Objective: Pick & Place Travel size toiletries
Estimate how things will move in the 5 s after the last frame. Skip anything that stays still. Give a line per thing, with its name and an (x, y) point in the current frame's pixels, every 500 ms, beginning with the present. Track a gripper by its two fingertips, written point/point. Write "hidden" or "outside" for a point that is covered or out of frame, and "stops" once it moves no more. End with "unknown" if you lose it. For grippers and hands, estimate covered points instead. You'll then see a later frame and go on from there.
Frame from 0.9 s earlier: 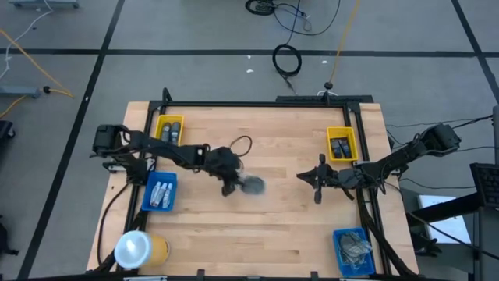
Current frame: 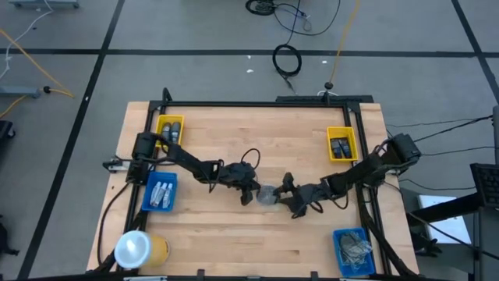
dark item in clear plastic bag: (267, 195) (291, 205) (314, 216) (332, 227) (344, 239) (352, 248) stops
robot's left gripper: (259, 187)/(259, 188) (261, 185)/(261, 186) (255, 167)/(256, 168) (262, 177)/(262, 178) (263, 177)/(263, 178) (263, 177)/(263, 178) (263, 177)/(263, 178) (264, 169)/(264, 170) (248, 151)/(249, 151) (222, 144)/(222, 145) (202, 151)/(202, 152)
robot's right gripper: (278, 200)/(274, 191) (272, 195)/(272, 193) (285, 192)/(284, 191) (349, 226)/(350, 226) (351, 248)/(352, 247) (349, 243)/(354, 241) (300, 198)/(299, 194) (313, 177)/(313, 177) (313, 171)/(313, 171) (311, 167)/(311, 167) (311, 167)/(311, 167)

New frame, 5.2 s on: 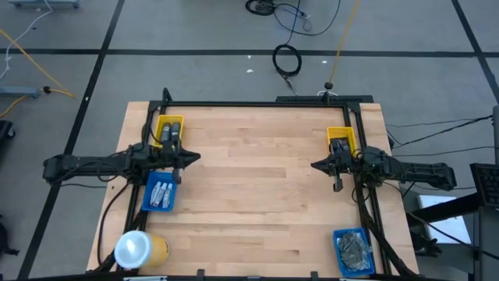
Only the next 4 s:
robot's left gripper: (201, 155)/(201, 156) (199, 161)/(199, 162) (195, 165)/(195, 166) stops

